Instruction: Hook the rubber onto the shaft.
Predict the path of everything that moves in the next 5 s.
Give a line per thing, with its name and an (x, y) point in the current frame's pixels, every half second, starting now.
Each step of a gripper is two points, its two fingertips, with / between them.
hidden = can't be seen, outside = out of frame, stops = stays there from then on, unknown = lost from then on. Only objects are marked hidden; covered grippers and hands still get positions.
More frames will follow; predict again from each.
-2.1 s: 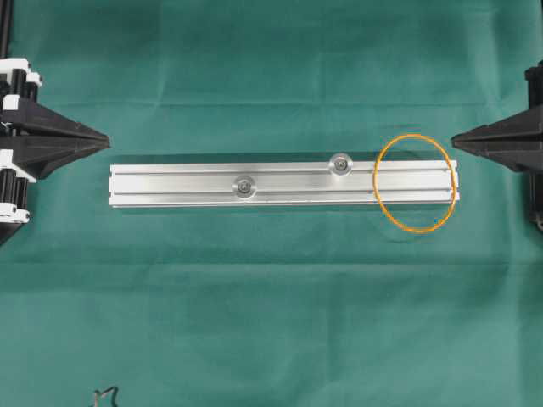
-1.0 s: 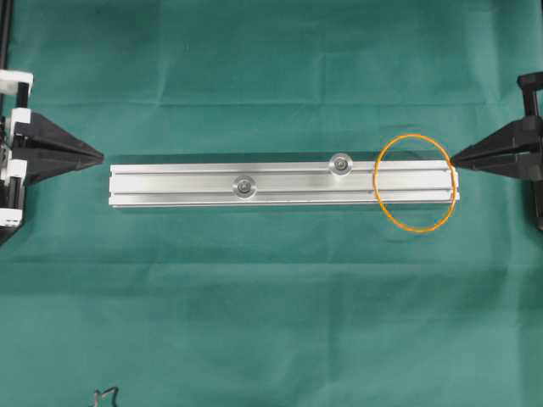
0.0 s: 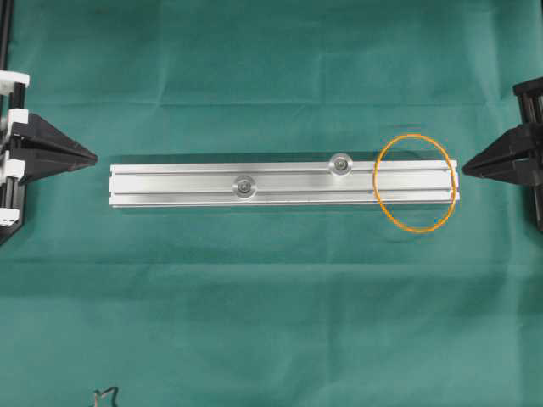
robot's right gripper: (470, 176)/(470, 174) (503, 179)/(503, 177) (505, 180)/(505, 178) (503, 182)/(503, 179) (511, 211)/(505, 150) (520, 211)/(514, 151) (487, 213)/(481, 153) (441, 219)/(436, 160) (437, 219)/(432, 160) (437, 219)/(432, 160) (438, 227)/(432, 168)

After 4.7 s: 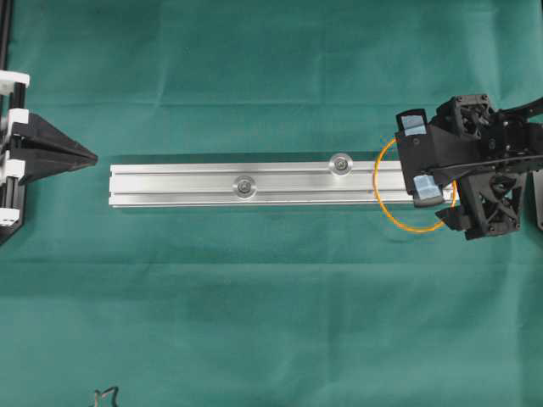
orange rubber band: (415, 183) (415, 183) (415, 183) (415, 183) (415, 183) (414, 184) (413, 186) (412, 188) (417, 181) (423, 174) (425, 172)
robot's right gripper: (437, 219)/(432, 160) (434, 240)/(428, 183) (423, 256)/(416, 201) (417, 268)/(412, 215) (417, 267)/(419, 216) (415, 252)/(416, 228) (415, 242)/(415, 238) (417, 242)/(417, 238) (431, 234)/(431, 229) (451, 221)/(451, 216) (453, 220)/(453, 215)

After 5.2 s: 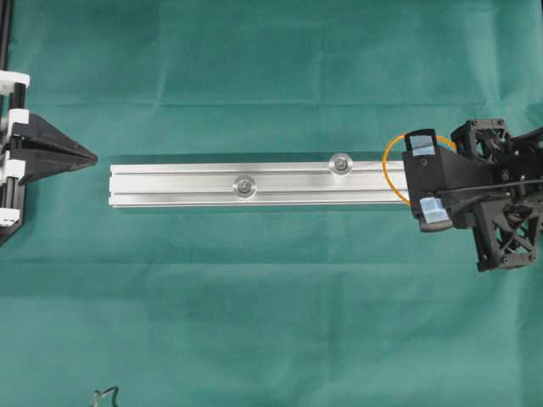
orange rubber band: (425, 173) (396, 173) (363, 172) (356, 173) (348, 175) (341, 176) (345, 179) (344, 179) (344, 179) (344, 186) (347, 197)
robot's right gripper: (453, 220)/(453, 215) (422, 220)/(422, 215) (383, 219)/(383, 214) (363, 219)/(363, 214) (363, 218)/(363, 213) (356, 221)/(356, 216) (356, 222)/(356, 217) (356, 222)/(356, 217) (356, 222)/(356, 218) (357, 229)/(357, 224) (360, 244)/(360, 239)

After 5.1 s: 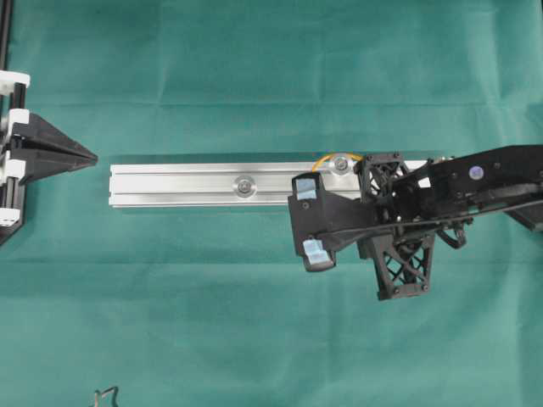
orange rubber band: (348, 199) (350, 206) (347, 209) (339, 209) (331, 209) (324, 204) (318, 198) (313, 191) (309, 183) (303, 178) (296, 173)
robot's right gripper: (361, 246)/(360, 242) (361, 261)/(361, 256) (361, 269)/(361, 264) (336, 272)/(337, 267) (308, 263)/(311, 259) (291, 262)/(293, 258) (284, 246)/(287, 243) (267, 217)/(270, 215) (262, 211)/(265, 208) (251, 198)/(254, 196) (232, 191)/(235, 189)

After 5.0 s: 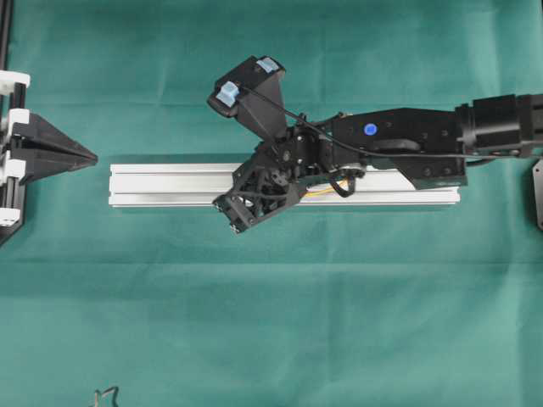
robot's right gripper: (232, 192)/(236, 190) (226, 192)/(229, 190) (221, 189)/(225, 187) (221, 193)/(225, 191) (215, 194)/(219, 192) (215, 198)/(218, 196) (218, 208)/(222, 206) (227, 213)/(231, 211) (242, 212)/(245, 210) (261, 211)/(264, 209) (267, 211)/(270, 209)

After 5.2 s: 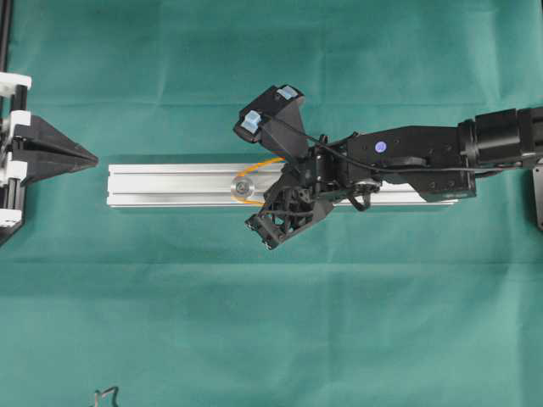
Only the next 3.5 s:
robot's right gripper: (267, 211)/(271, 209) (250, 223)/(287, 197) (249, 222)/(286, 196) (251, 208)/(288, 178) (255, 204)/(292, 173) (266, 209)/(286, 161) (278, 210)/(286, 161) (287, 201)/(295, 152)

